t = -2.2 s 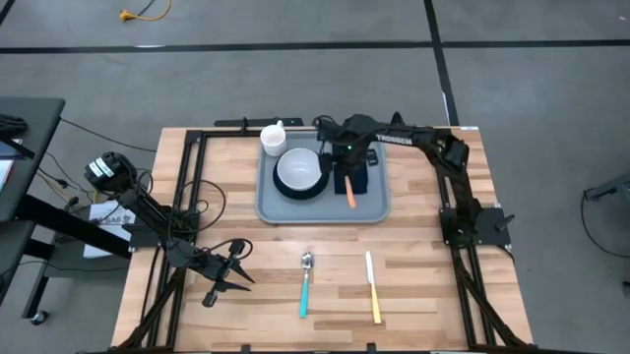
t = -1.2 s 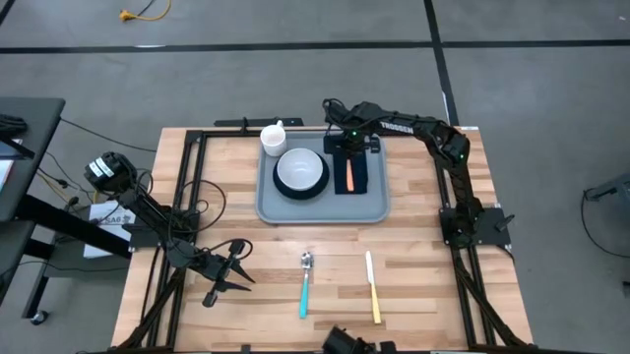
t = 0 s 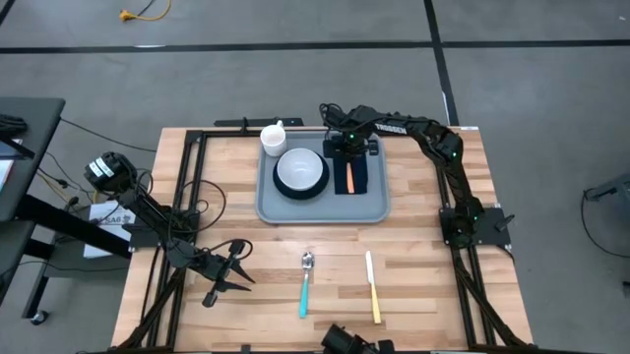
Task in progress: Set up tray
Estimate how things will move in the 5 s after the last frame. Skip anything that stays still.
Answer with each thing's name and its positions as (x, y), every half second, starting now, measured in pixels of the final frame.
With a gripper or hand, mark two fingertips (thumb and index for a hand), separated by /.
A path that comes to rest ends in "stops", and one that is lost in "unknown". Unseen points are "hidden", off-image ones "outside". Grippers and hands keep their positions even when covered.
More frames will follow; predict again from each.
robot's left gripper: (255, 285)/(252, 291) (255, 284)/(252, 291) (255, 285)/(252, 291) (255, 285)/(252, 291) (255, 285)/(252, 291) (259, 275)/(257, 281) (270, 261)/(270, 267) (283, 242)/(283, 247) (308, 262)/(309, 266) (311, 265)/(314, 270) (306, 271)/(311, 275)
robot's right gripper: (346, 160)/(347, 160) (346, 160)/(348, 160) (345, 161)/(348, 160) (369, 160)/(373, 158) (385, 185)/(388, 184) (361, 216)/(361, 216) (364, 203)/(365, 203) (353, 226)/(353, 226) (336, 272)/(336, 272) (373, 277)/(373, 277) (392, 257)/(392, 257)

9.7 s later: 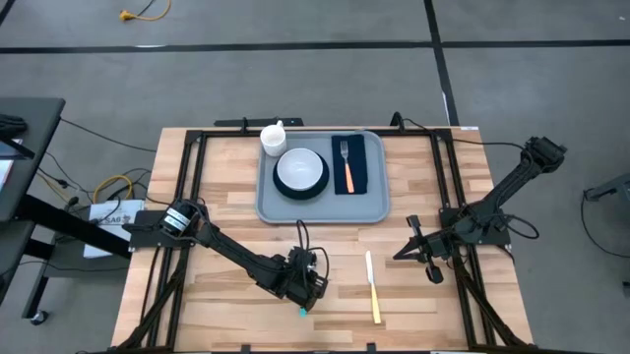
spoon with turquoise handle: (305, 284) (305, 284) (304, 283) (303, 282) (305, 284) (315, 278) (332, 262) (343, 231) (343, 187) (342, 159) (345, 159)
robot's left gripper: (300, 273)/(308, 278) (300, 273)/(308, 278) (304, 274)/(307, 276) (305, 274)/(307, 275) (310, 275)/(311, 276) (317, 270)/(319, 271) (338, 256)/(340, 257) (356, 230)/(357, 231) (348, 167)/(350, 167) (342, 142)/(343, 142) (352, 152)/(352, 152)

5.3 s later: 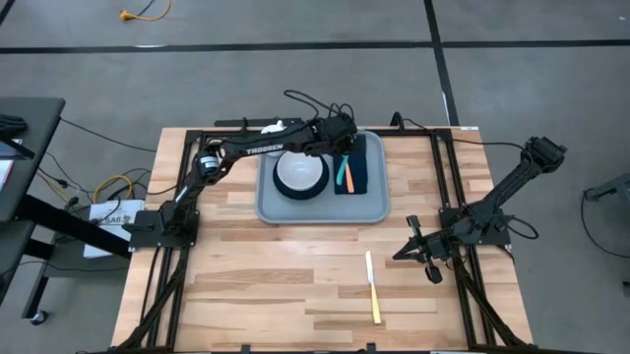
spoon with turquoise handle: (346, 157) (358, 153) (359, 158) (369, 188) (357, 225) (350, 246) (350, 246) (350, 246) (350, 248) (351, 249) (352, 239)
robot's left gripper: (350, 147)/(350, 147) (360, 141)/(360, 141) (363, 148)/(363, 148) (378, 178)/(378, 178) (357, 227)/(357, 227) (356, 243)/(356, 243) (358, 244)/(358, 244) (357, 245)/(357, 245) (357, 245)/(357, 245) (356, 243)/(358, 245) (353, 249)/(358, 256)
robot's right gripper: (393, 259)/(393, 259) (393, 259)/(393, 259) (393, 258)/(393, 258) (386, 226)/(386, 226) (392, 242)/(392, 241) (389, 247)/(387, 238) (371, 245)/(370, 233) (369, 245)/(368, 235) (368, 241)/(368, 238) stops

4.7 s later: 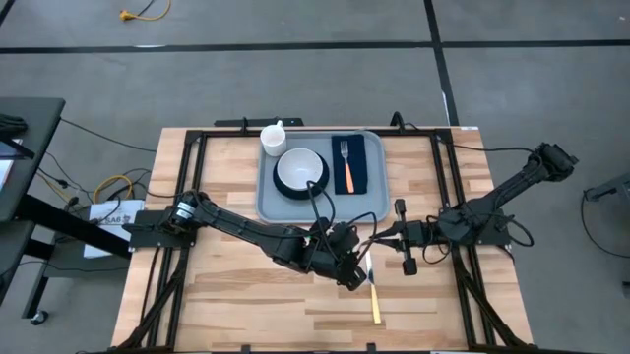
spoon with turquoise handle: (351, 249) (353, 232) (354, 215) (356, 198) (356, 182) (356, 166) (350, 163) (345, 163) (341, 167) stops
robot's left gripper: (355, 245)/(358, 251) (351, 253)/(355, 260) (344, 249)/(348, 258) (358, 255)/(358, 266) (359, 235)/(358, 244) (291, 194)/(291, 202) (286, 199)/(286, 206) stops
robot's right gripper: (370, 239)/(370, 239) (370, 239)/(370, 239) (370, 211)/(370, 211) (365, 170)/(365, 170) (362, 150)/(362, 150) (361, 140)/(361, 140) (342, 137)/(342, 137) (342, 140)/(342, 140) stops

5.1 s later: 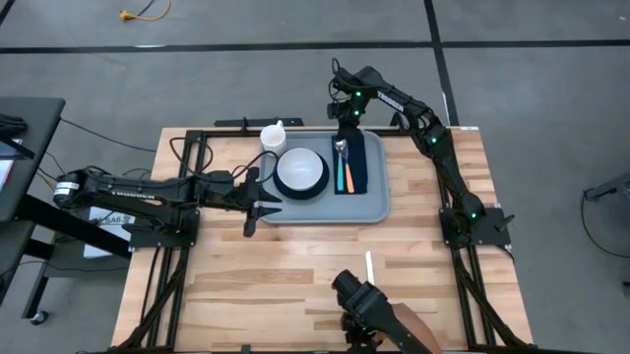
hand on the right: (373, 338)/(373, 314) (373, 337)/(374, 313) (378, 338)/(381, 315) (385, 340)/(390, 320) outside outside outside outside outside outside outside
robot's left gripper: (283, 202)/(282, 209) (283, 202)/(282, 209) (282, 202)/(282, 209) (281, 188)/(281, 195) (270, 180)/(270, 187) (260, 186)/(260, 192) (258, 192)/(257, 199) (258, 195)/(257, 202) (258, 207)/(256, 214) stops
robot's right gripper: (338, 141)/(337, 140) (338, 141)/(338, 139) (341, 139)/(340, 137) (348, 138)/(348, 137) (340, 141)/(340, 139) (362, 175)/(363, 172) (377, 226)/(380, 224) (358, 274)/(362, 273) (359, 288)/(363, 286) (369, 298)/(374, 295) (364, 291)/(372, 288)

